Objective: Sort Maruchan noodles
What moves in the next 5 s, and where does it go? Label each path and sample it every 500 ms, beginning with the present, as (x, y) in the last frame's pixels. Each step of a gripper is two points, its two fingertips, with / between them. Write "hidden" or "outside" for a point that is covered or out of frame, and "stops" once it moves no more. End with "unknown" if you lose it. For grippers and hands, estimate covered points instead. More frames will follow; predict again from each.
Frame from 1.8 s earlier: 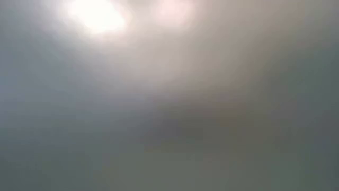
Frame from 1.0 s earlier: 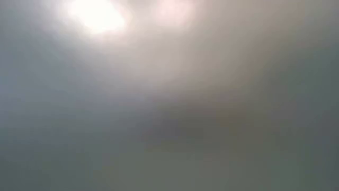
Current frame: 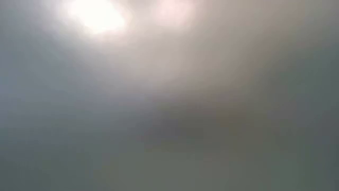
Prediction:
right gripper: (265, 88)/(283, 103) (265, 88)/(283, 103) (265, 88)/(283, 103) (265, 88)/(283, 103) (265, 88)/(283, 103) (260, 77)/(278, 93) (246, 58)/(268, 72) (246, 42)/(268, 53) (246, 37)/(268, 48) (244, 40)/(265, 50) (238, 40)/(260, 50)

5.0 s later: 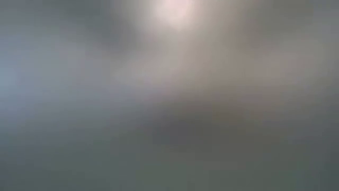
dark noodle packet: (193, 123) (193, 123) (193, 123) (193, 123) (193, 123) (193, 123) (192, 119) (192, 115) (192, 114) (192, 114) (192, 118)
left gripper: (111, 48)/(135, 40) (124, 53)/(148, 45) (124, 56)/(148, 48) (132, 74)/(156, 66) (151, 114)/(175, 103) (151, 119)/(175, 111) (147, 116)/(170, 110) (143, 113)/(167, 108) (143, 111)/(167, 106) (143, 111)/(167, 106) (145, 115)/(167, 109)
right gripper: (238, 40)/(260, 50) (238, 37)/(260, 48) (235, 44)/(256, 54) (230, 53)/(252, 64) (225, 61)/(246, 72) (220, 74)/(241, 82) (217, 86)/(240, 93) (215, 96)/(238, 102) (215, 98)/(238, 103) (214, 99)/(237, 104) (209, 106)/(233, 111)

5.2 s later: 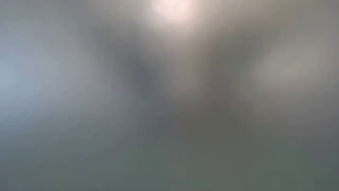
dark noodle packet: (192, 121) (193, 122) (192, 91) (192, 60) (191, 29) (185, 16) (180, 8) (180, 11) (180, 11) (178, 8) (175, 8)
left gripper: (146, 117)/(167, 111) (148, 117)/(169, 111) (150, 88)/(170, 81) (152, 58)/(171, 51) (154, 29)/(172, 21) (133, 31)/(153, 23) (119, 29)/(140, 21) (119, 37)/(140, 29) (119, 34)/(140, 27) (122, 34)/(145, 27) (124, 34)/(148, 27)
right gripper: (207, 109)/(230, 114) (201, 109)/(225, 114) (202, 89)/(225, 95) (203, 70)/(225, 77) (204, 50)/(225, 58) (211, 37)/(233, 45) (212, 27)/(233, 34) (212, 34)/(233, 42) (207, 32)/(228, 40) (197, 24)/(218, 32) (187, 22)/(208, 27)

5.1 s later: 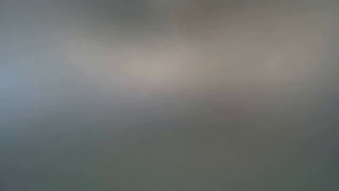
dark noodle packet: (175, 8) (172, 8) (172, 8) (172, 10) (174, 15) (178, 20) (183, 22) (188, 24) stops
left gripper: (124, 34)/(148, 27) (124, 34)/(148, 27) (124, 32)/(148, 24) (124, 34)/(148, 26) (129, 39)/(152, 31) (131, 44)/(155, 36) (139, 47)/(162, 39) (150, 50)/(171, 42) stops
right gripper: (185, 21)/(207, 27) (180, 19)/(202, 24) (178, 19)/(199, 24) (177, 22)/(199, 28) (180, 27)/(201, 32) (187, 31)/(208, 36) (190, 32)/(211, 38) stops

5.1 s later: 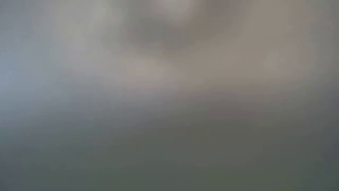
dark noodle packet: (188, 24) (212, 24) (236, 42) (248, 58) (255, 68) (260, 75) (262, 77) (259, 76) (256, 72) (250, 65) (235, 47)
left gripper: (151, 48)/(172, 40) (148, 50)/(169, 42) (145, 48)/(166, 40) (144, 48)/(165, 40) (147, 50)/(168, 42) (148, 53)/(169, 45) stops
right gripper: (191, 32)/(212, 40) (207, 34)/(230, 42) (225, 54)/(248, 62) (236, 69)/(258, 77) (242, 76)/(263, 85) (247, 80)/(268, 91) (248, 82)/(270, 93) (246, 81)/(267, 92) (243, 77)/(264, 88) (237, 71)/(258, 81) (225, 53)/(246, 64)

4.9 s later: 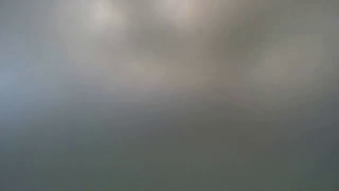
dark noodle packet: (233, 50) (241, 34) (242, 32) (243, 30) (244, 29) (244, 29) (236, 32) (226, 43) (218, 59) (208, 76) (201, 95)
left gripper: (148, 53)/(169, 45) (138, 53)/(159, 45) (121, 53)/(142, 45) (105, 53)/(126, 45) (94, 59)/(116, 51) (87, 74)/(111, 66) (93, 85)/(117, 77) (103, 89)/(127, 78) (104, 93)/(128, 83) (112, 97)/(135, 86) (127, 103)/(148, 93)
right gripper: (222, 56)/(244, 66) (233, 42)/(254, 53) (234, 42)/(255, 52) (235, 42)/(256, 51) (236, 40)/(257, 48) (236, 40)/(257, 48) (225, 40)/(246, 48) (216, 45)/(237, 53) (207, 55)/(228, 63) (197, 66)/(218, 74) (188, 80)/(209, 88)

